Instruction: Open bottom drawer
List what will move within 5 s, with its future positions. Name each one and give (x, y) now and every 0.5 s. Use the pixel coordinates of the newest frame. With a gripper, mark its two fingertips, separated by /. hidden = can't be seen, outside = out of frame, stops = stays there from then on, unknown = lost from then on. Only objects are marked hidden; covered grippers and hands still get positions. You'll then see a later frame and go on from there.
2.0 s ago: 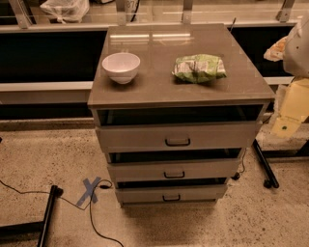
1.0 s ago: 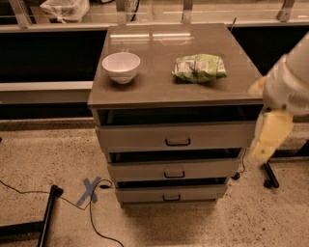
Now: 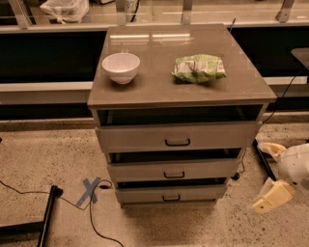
robot gripper with yellow fingers: (258, 146)/(252, 210) (246, 152)/(242, 210) (239, 160)/(235, 216) (232, 161)/(231, 216) (223, 163)/(225, 217) (218, 167)/(220, 220) (213, 165)/(213, 215) (211, 170)/(212, 217) (210, 173)/(215, 218) (209, 176)/(215, 220) (207, 180)/(214, 222)

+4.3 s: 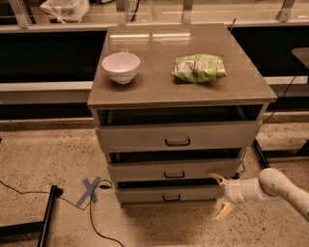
robot gripper with yellow fingers: (210, 175)/(216, 219) (208, 179)/(215, 221) (206, 183)/(213, 224) (204, 185)/(212, 224) (204, 181)/(210, 221) (201, 183)/(207, 216) (199, 185)/(203, 212) (199, 183)/(203, 212) (204, 180)/(207, 220) (206, 181)/(207, 220) (207, 180)/(208, 218)

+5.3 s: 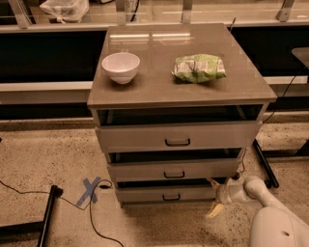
gray drawer with black handle: (171, 192) (171, 192) (171, 192) (171, 192) (171, 193) (171, 195) (172, 200) (172, 203) stops
robot gripper with yellow fingers: (207, 179)/(208, 217) (203, 179)/(205, 212) (200, 180)/(202, 208) (200, 182)/(202, 210) (199, 185)/(202, 210) (200, 189)/(203, 214) (202, 195)/(206, 225) (204, 196)/(211, 235) (203, 194)/(212, 237) (201, 196)/(210, 237) (199, 200)/(206, 235)

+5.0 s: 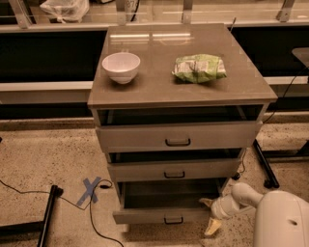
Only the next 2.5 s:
gray drawer with black handle: (172, 203) (173, 206) (173, 210) (174, 213) stops
robot gripper with yellow fingers: (199, 200)/(206, 235) (199, 209)/(204, 236) (198, 218)/(203, 237) (197, 223)/(205, 242) (196, 212)/(215, 245) (196, 209)/(216, 245)

